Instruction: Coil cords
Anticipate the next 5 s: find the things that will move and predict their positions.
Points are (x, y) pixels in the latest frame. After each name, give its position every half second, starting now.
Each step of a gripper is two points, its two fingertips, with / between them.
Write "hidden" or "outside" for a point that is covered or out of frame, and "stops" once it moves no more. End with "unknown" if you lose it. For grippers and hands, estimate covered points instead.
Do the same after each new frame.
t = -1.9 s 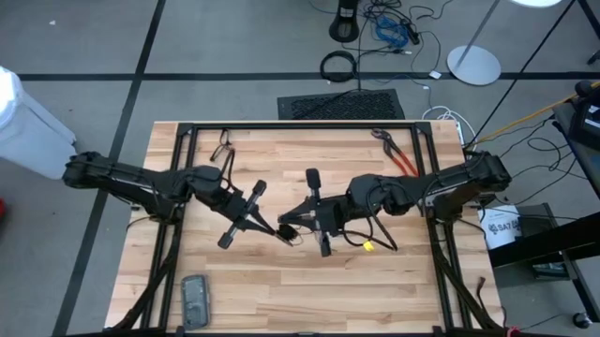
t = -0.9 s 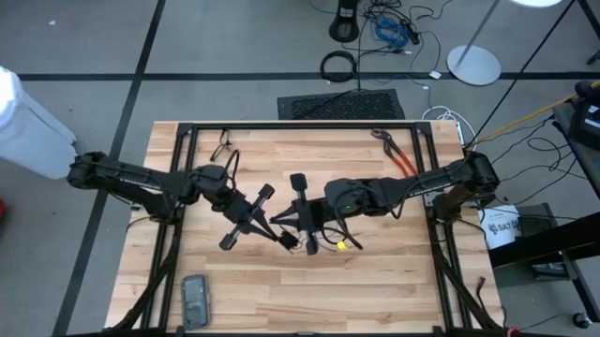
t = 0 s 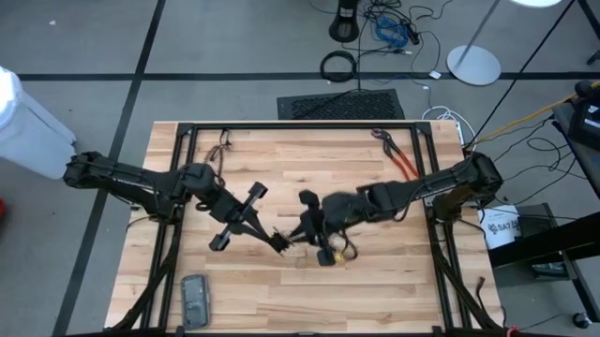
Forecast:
small black cord spool: (278, 242) (278, 236) (281, 230) (282, 228) (283, 227) (284, 223) (284, 223) (284, 223) (283, 224) stops
thin brown cord: (293, 241) (303, 239) (307, 238) (307, 238) (307, 238) (307, 238) (307, 238) (307, 238) (307, 242) (310, 252) (312, 262)
robot's left gripper: (268, 240)/(268, 240) (265, 239)/(265, 239) (269, 230)/(269, 230) (270, 229)/(270, 229) (271, 228)/(271, 228) (272, 223)/(272, 223) stops
robot's right gripper: (287, 242)/(287, 239) (304, 246)/(305, 243) (297, 246)/(301, 236) (287, 236)/(292, 225) (290, 234)/(290, 233) (292, 238)/(293, 238) (292, 241)/(294, 236) (294, 238)/(294, 237) (297, 253)/(297, 253) (320, 276)/(320, 276) (325, 261)/(325, 261)

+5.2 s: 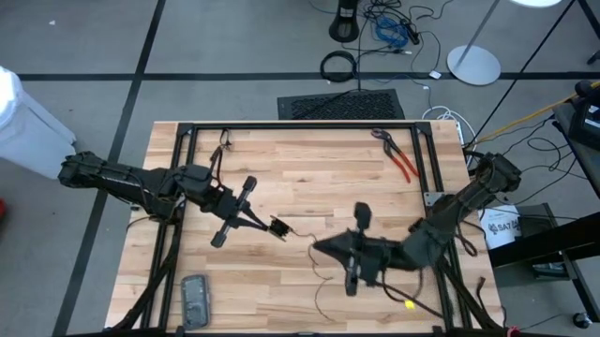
small black cord spool: (278, 227) (274, 238) (273, 241) (276, 245) (278, 248) (278, 247) (280, 246) (282, 245) (285, 244) (280, 251) (276, 239)
thin brown cord: (313, 266) (290, 234) (283, 232) (282, 240) (282, 239) (281, 240) (284, 242) stops
robot's left gripper: (267, 228)/(267, 229) (262, 238)/(262, 238) (260, 240)/(260, 241) (266, 245)/(266, 245) (267, 245)/(266, 245) (267, 244)/(267, 244) (267, 244)/(267, 244) (275, 239)/(275, 240) (273, 243)/(273, 243) (268, 249)/(268, 249) (264, 238)/(264, 238)
robot's right gripper: (315, 245)/(315, 245) (291, 212)/(291, 212) (281, 215)/(281, 215) (271, 224)/(271, 224) (265, 220)/(265, 220) (266, 226)/(266, 226) (264, 222)/(264, 222) (266, 232)/(266, 232) (266, 220)/(266, 220) (271, 226)/(271, 226) (278, 241)/(278, 241)

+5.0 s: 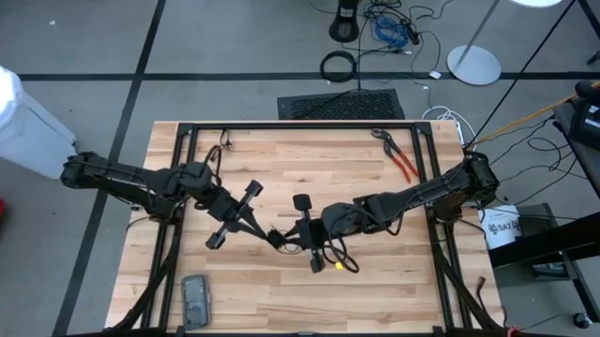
small black cord spool: (276, 239) (279, 228) stops
robot's left gripper: (264, 238)/(264, 238) (267, 229)/(267, 230) stops
robot's right gripper: (278, 241)/(278, 241) (294, 243)/(294, 242) (299, 238)/(300, 233) (301, 230)/(302, 225) (285, 230)/(286, 225) (286, 228)/(288, 222) (286, 224)/(290, 215) (287, 222)/(289, 218) stops

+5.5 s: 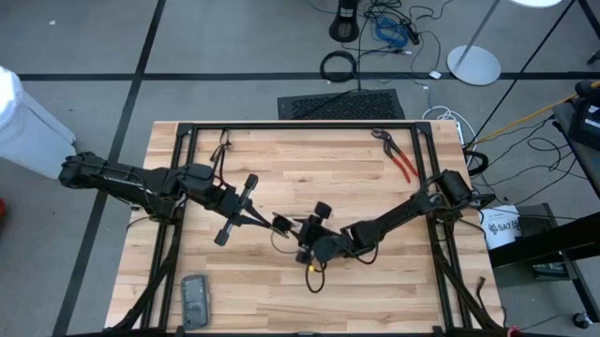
small black cord spool: (281, 225) (281, 225) (281, 225) (281, 225) (281, 225) (281, 225) (279, 227) (277, 231) (275, 240) (272, 250) (269, 257)
thin brown cord: (288, 238) (288, 238) (288, 238) (288, 238) (288, 238) (288, 238) (293, 249) (300, 256) (297, 242) (286, 231) (277, 240)
robot's left gripper: (270, 225)/(269, 225) (270, 225)/(269, 226) (270, 225)/(270, 225) (270, 225)/(270, 225) (270, 225)/(270, 225) (270, 225)/(270, 225) (268, 227)/(268, 228) (265, 231)/(265, 231) (262, 238)/(262, 238) (260, 248)/(260, 248) (257, 256)/(256, 256)
robot's right gripper: (290, 228)/(293, 220) (292, 225)/(295, 217) (291, 224)/(293, 219) (291, 223)/(291, 223) (290, 224)/(292, 221) (291, 222)/(291, 221) (297, 240)/(297, 239) (317, 262)/(317, 262) (303, 233)/(303, 233) (286, 215)/(286, 215) (271, 221)/(271, 221)

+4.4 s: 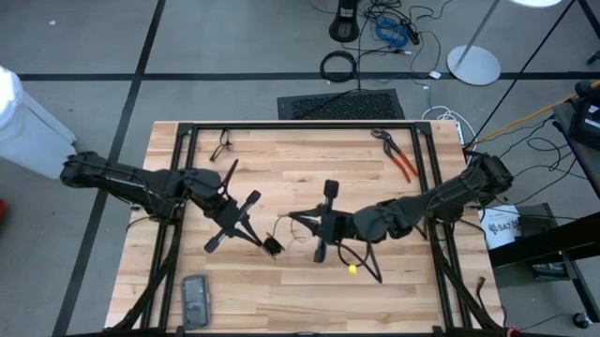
small black cord spool: (273, 246) (270, 256) (268, 259) (270, 255) (273, 247) (278, 236) (281, 230) stops
thin brown cord: (286, 228) (279, 239) (274, 248) (279, 259) (281, 264) (283, 266) (288, 259) (292, 248) stops
robot's left gripper: (260, 244)/(260, 244) (257, 256)/(256, 256) (256, 254)/(256, 254) (260, 252)/(260, 252) (260, 246)/(260, 246) (268, 233)/(268, 233) stops
robot's right gripper: (290, 216)/(290, 216) (273, 218)/(273, 218) (268, 230)/(268, 230) (274, 245)/(274, 245) (279, 255)/(279, 255) (289, 256)/(289, 256) (300, 264)/(301, 260) (297, 247)/(299, 239) (285, 246)/(288, 238) (282, 242)/(284, 236) (278, 241)/(279, 241)

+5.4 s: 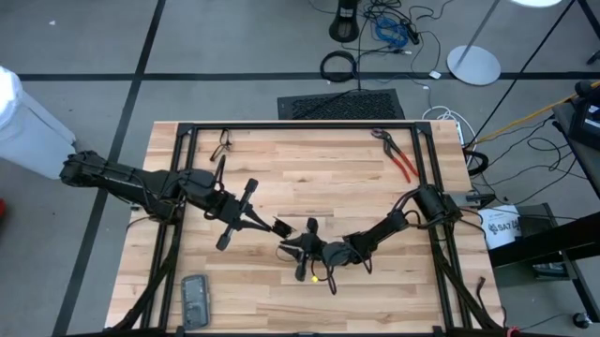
small black cord spool: (281, 229) (281, 229) (280, 232) (277, 237) (275, 242) (279, 244) (279, 248) (277, 256) (276, 265) (282, 266) (286, 255)
thin brown cord: (292, 250) (292, 250) (292, 250) (293, 249) (294, 249) (286, 236) (278, 233) (275, 239) (274, 245) (279, 246) (285, 250)
robot's left gripper: (270, 229)/(270, 229) (270, 229)/(270, 229) (270, 229)/(270, 229) (267, 233)/(267, 233) (263, 240)/(263, 240) (264, 243)/(264, 243) (269, 242)/(269, 242) (262, 251)/(262, 252) (265, 259)/(265, 259) (272, 260)/(272, 260) (274, 252)/(274, 252)
robot's right gripper: (280, 245)/(280, 242) (280, 246)/(282, 241) (281, 246)/(281, 246) (297, 272)/(297, 272) (300, 240)/(300, 240) (287, 213)/(287, 213) (271, 220)/(271, 220) (269, 226)/(269, 226) (266, 225)/(266, 225) (269, 227)/(269, 227) (278, 234)/(278, 234)

